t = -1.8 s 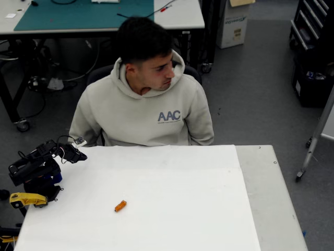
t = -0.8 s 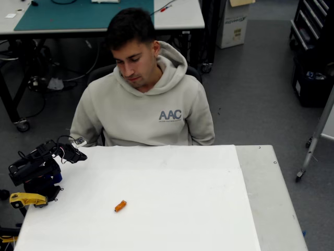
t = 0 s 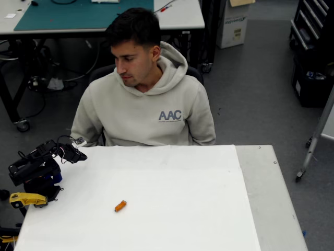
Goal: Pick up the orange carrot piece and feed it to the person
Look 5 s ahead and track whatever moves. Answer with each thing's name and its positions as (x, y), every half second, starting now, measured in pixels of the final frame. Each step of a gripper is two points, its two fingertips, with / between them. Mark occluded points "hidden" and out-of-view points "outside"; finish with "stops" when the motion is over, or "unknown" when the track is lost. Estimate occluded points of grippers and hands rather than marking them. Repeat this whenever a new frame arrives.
gripper: (90, 156)/(90, 156) (90, 156)/(90, 156) (90, 156)/(90, 156) (90, 156)/(90, 156) (90, 156)/(90, 156) (90, 156)/(90, 156) (90, 154)/(90, 155) (94, 147)/(94, 147) (108, 154)/(108, 154) (120, 170)/(120, 170) (122, 182)/(122, 183)

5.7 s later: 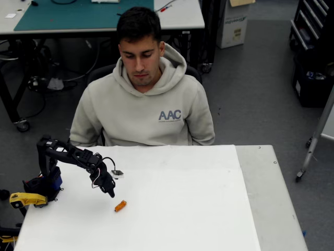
gripper: (117, 195)/(117, 196) (114, 202)/(114, 202) (113, 203)/(114, 203) (115, 203)/(115, 203) (120, 201)/(120, 201) (120, 201)/(120, 201) (120, 201)/(123, 209) (120, 201)/(123, 208) (118, 205)/(122, 213) (119, 208)/(122, 215) (118, 208)/(119, 210)

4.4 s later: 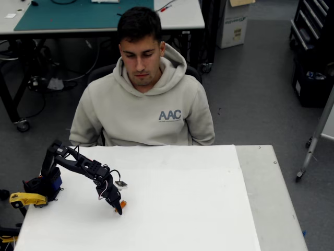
orange carrot piece: (121, 206) (121, 206) (121, 205) (133, 188) (148, 146) (152, 117) (146, 99) (145, 92) (145, 86) stops
gripper: (119, 208)/(122, 215) (118, 208)/(119, 210) (119, 208)/(120, 210) (130, 196)/(132, 197) (148, 153)/(149, 154) (155, 122)/(156, 121) (148, 102)/(149, 101) (153, 96)/(153, 95) (148, 86)/(148, 85) stops

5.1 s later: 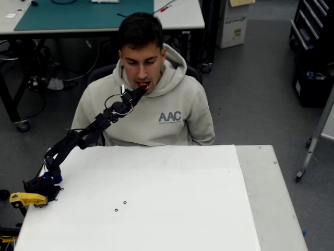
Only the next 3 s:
gripper: (147, 85)/(147, 84) (147, 85)/(147, 84) (149, 87)/(148, 84) (157, 97)/(157, 97) (158, 111)/(158, 111) (129, 126)/(129, 126) (103, 140)/(104, 141)

